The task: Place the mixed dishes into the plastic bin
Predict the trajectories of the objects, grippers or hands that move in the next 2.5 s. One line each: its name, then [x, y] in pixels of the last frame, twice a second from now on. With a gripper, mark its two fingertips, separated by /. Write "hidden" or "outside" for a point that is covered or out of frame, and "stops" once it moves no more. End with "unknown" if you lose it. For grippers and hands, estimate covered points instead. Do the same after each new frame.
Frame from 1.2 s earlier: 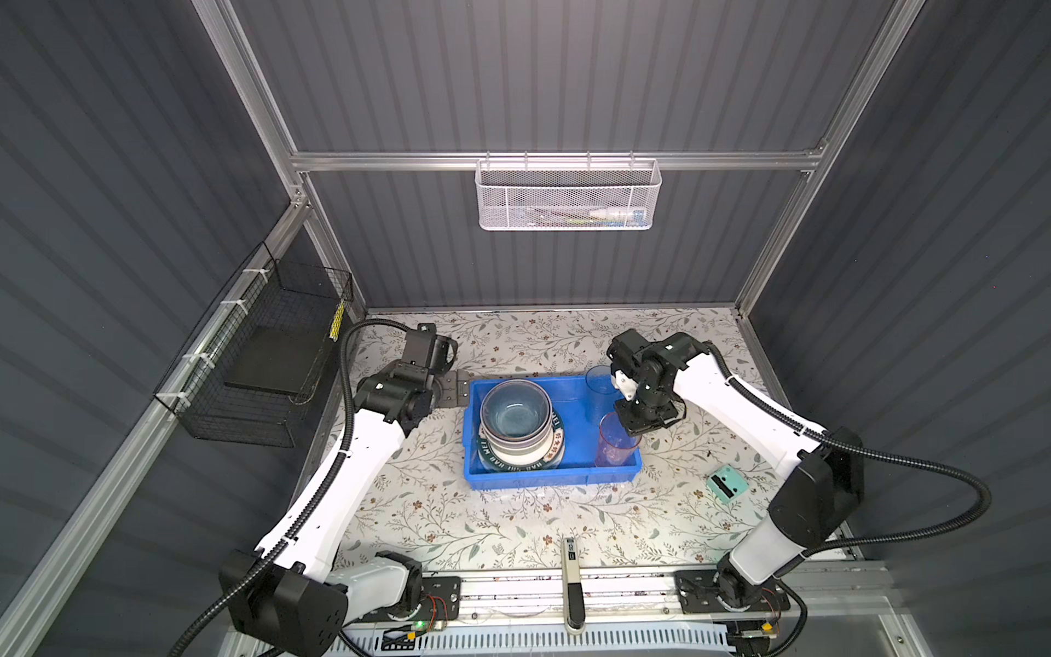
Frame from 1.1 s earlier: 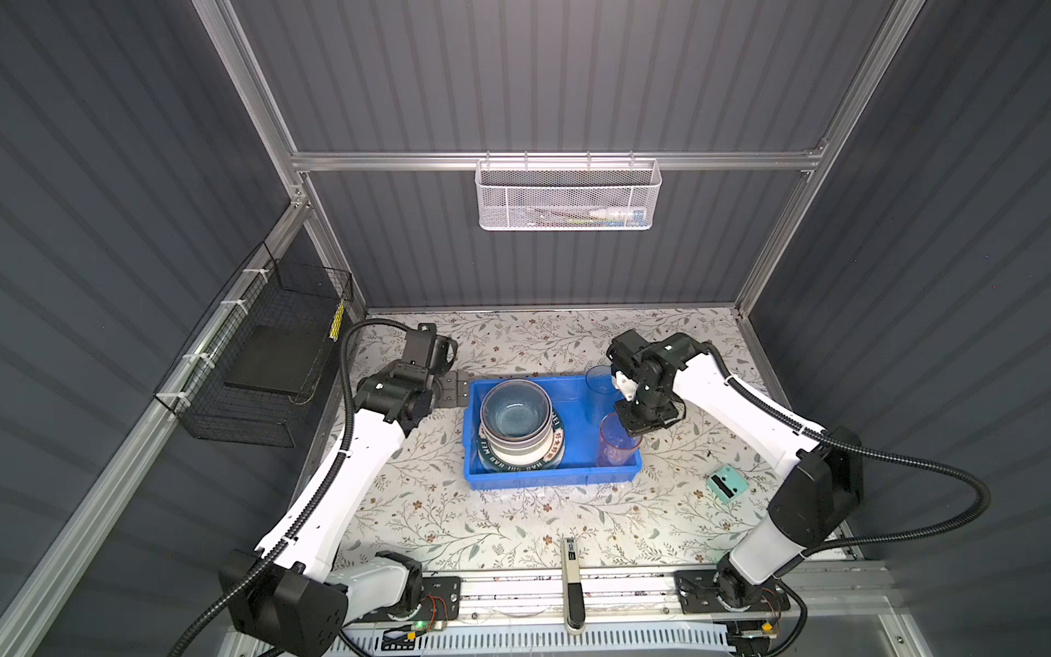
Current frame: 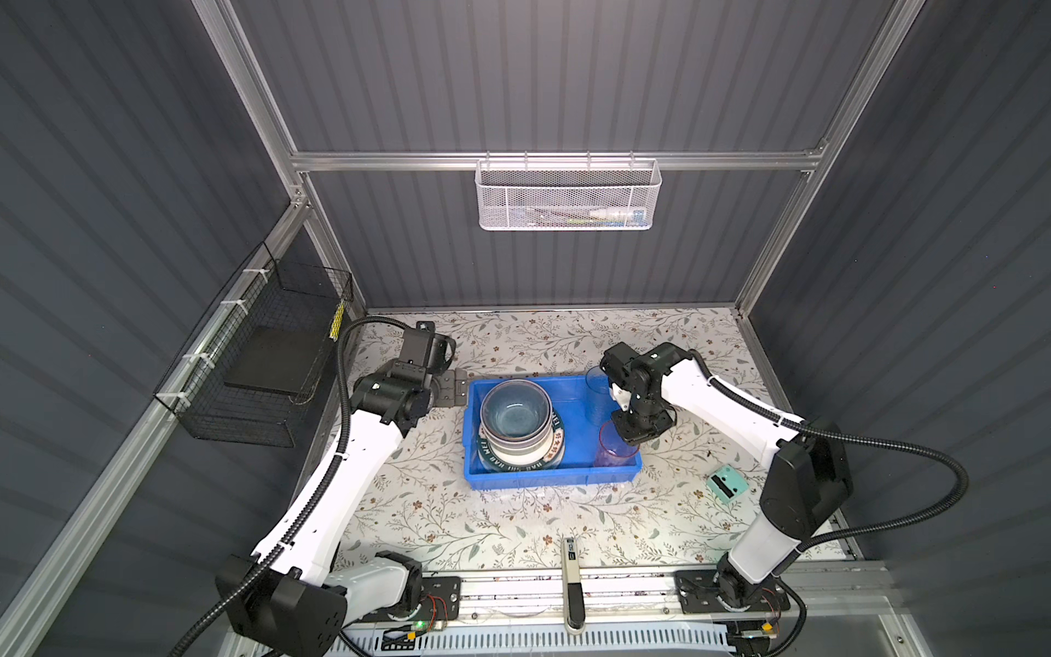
robot's left gripper: [407, 382]/[455, 382] [405, 378]/[453, 377] [403, 366]/[452, 366] [394, 380]/[439, 376] [394, 409]/[434, 402] [403, 406]/[441, 401]
robot's right gripper: [628, 442]/[634, 440] [626, 436]/[638, 432] [632, 394]/[666, 389] [682, 369]/[724, 375] [698, 393]/[737, 402] [691, 395]/[729, 401]

